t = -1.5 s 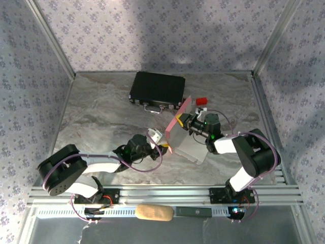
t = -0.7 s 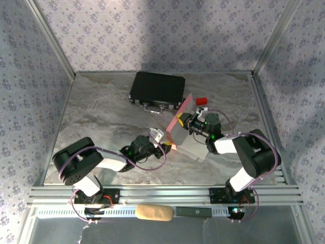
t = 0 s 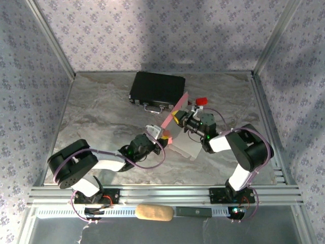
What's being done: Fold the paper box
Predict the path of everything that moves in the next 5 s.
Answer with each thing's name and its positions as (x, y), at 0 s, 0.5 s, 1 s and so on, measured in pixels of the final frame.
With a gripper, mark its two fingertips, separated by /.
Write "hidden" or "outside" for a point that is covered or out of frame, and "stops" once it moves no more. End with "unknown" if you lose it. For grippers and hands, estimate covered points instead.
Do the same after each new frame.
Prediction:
pink paper box: (181, 131) (181, 132) (181, 132) (181, 133) (181, 133) (180, 133) (179, 134) (176, 136) (174, 138) (172, 141) (171, 142)
robot's left gripper: (162, 133)/(167, 137) (160, 133)/(166, 136) (160, 133)/(165, 136) (161, 132)/(166, 134) (161, 132)/(165, 133) (158, 131)/(163, 132) (155, 130)/(160, 132) (152, 129)/(156, 130) (150, 128)/(153, 129) (148, 127)/(150, 127) (148, 125)/(151, 126)
robot's right gripper: (172, 113)/(172, 114) (172, 114)/(172, 114) (172, 116)/(172, 116) (172, 117)/(172, 118) (172, 117)/(172, 117) (171, 118)/(171, 118) (171, 120)/(171, 120) (169, 122)/(169, 122) (169, 126)/(169, 126) stops

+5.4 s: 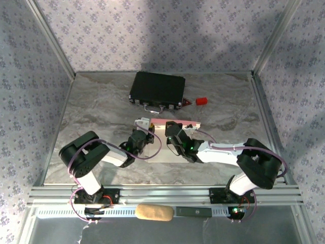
robot's left gripper: (148, 124)/(151, 124) (150, 123)/(150, 123) (149, 122)/(152, 122) (149, 123)/(153, 124) (149, 125)/(154, 127) (147, 128)/(151, 130) (142, 127)/(144, 128) (142, 128)/(144, 129) (149, 124)/(151, 126) (150, 123)/(153, 124) (151, 121)/(155, 124)

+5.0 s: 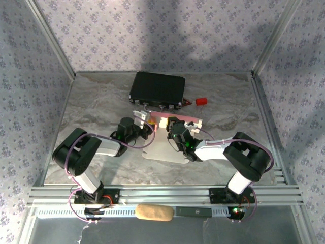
pink paper box: (171, 136) (172, 135) (173, 134) (173, 133) (172, 132) stops
robot's left gripper: (151, 121)/(155, 124) (152, 120)/(157, 123) (154, 118)/(157, 120) (155, 119)/(155, 119) (151, 121)/(154, 123) (149, 120)/(153, 122) (149, 119)/(151, 120) (150, 118)/(151, 118) (148, 120)/(153, 121) (150, 118)/(150, 118) (151, 118)/(151, 118)
robot's right gripper: (169, 119)/(169, 119) (170, 118)/(169, 118) (171, 117)/(171, 117) (171, 115)/(171, 115) (167, 116)/(167, 116) (166, 115)/(166, 115) (166, 115)/(166, 115) (166, 114)/(166, 114) (166, 117)/(166, 117) (165, 122)/(165, 122) (169, 129)/(170, 132)

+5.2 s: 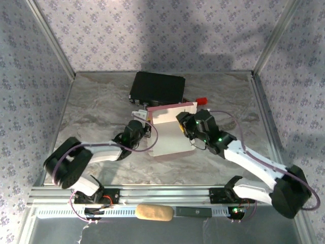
pink paper box: (172, 130) (166, 137) (161, 140) (157, 142) (157, 142) (157, 141) (159, 141) (157, 139) (152, 142) (151, 147) (153, 147)
robot's left gripper: (148, 119)/(148, 119) (140, 131)/(140, 131) (134, 143)/(134, 143) (131, 146)/(131, 146) (130, 146)/(132, 146) (131, 146)/(134, 145) (133, 144)/(133, 144) (129, 128)/(129, 128) (125, 128)/(125, 128) (127, 128)/(127, 128) (130, 128)/(130, 128)
robot's right gripper: (177, 117)/(180, 124) (187, 117)/(196, 124) (180, 131)/(193, 134) (177, 135)/(190, 137) (177, 134)/(190, 136) (176, 133)/(188, 135) (178, 131)/(189, 132) (192, 123)/(203, 126) (196, 121)/(207, 124) (189, 115)/(199, 120) (182, 115)/(192, 122)

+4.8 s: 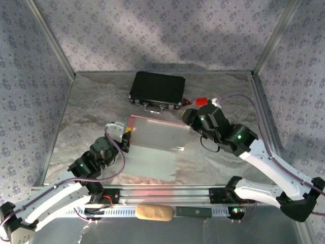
pink paper box: (153, 147) (154, 147) (153, 148) (152, 149) (152, 149) (154, 147) (155, 146) (155, 146) (154, 146) (154, 143) (156, 141)
robot's right gripper: (186, 115)/(196, 121) (179, 116)/(188, 122) (175, 120)/(184, 126) (174, 123)/(183, 129) (173, 126)/(184, 132) (182, 116)/(192, 122) (174, 121)/(184, 126) (172, 125)/(183, 130) (169, 124)/(178, 129) (171, 117)/(175, 123) (174, 116)/(174, 117)

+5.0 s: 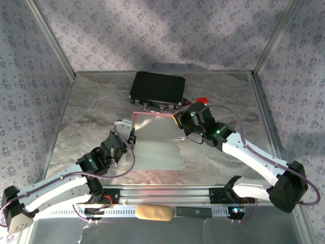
pink paper box: (156, 141) (156, 142) (157, 144) (157, 144) (155, 145) (154, 145) (155, 140) (151, 120) (153, 124) stops
robot's left gripper: (132, 125)/(132, 125) (132, 125)/(132, 125) (133, 125)/(133, 125) (133, 125)/(133, 125) (134, 125)/(134, 125) (134, 125)/(134, 125) (131, 121)/(131, 121) (125, 108)/(125, 108) (128, 112)/(128, 112) (128, 111)/(128, 111) (132, 113)/(132, 113)
robot's right gripper: (174, 117)/(174, 117) (187, 119)/(191, 127) (179, 144)/(185, 149) (177, 143)/(180, 145) (173, 141)/(175, 142) (166, 143)/(169, 145) (177, 129)/(183, 131) (199, 111)/(202, 114) (185, 114)/(190, 114) (184, 120)/(187, 119) (184, 120)/(184, 119)

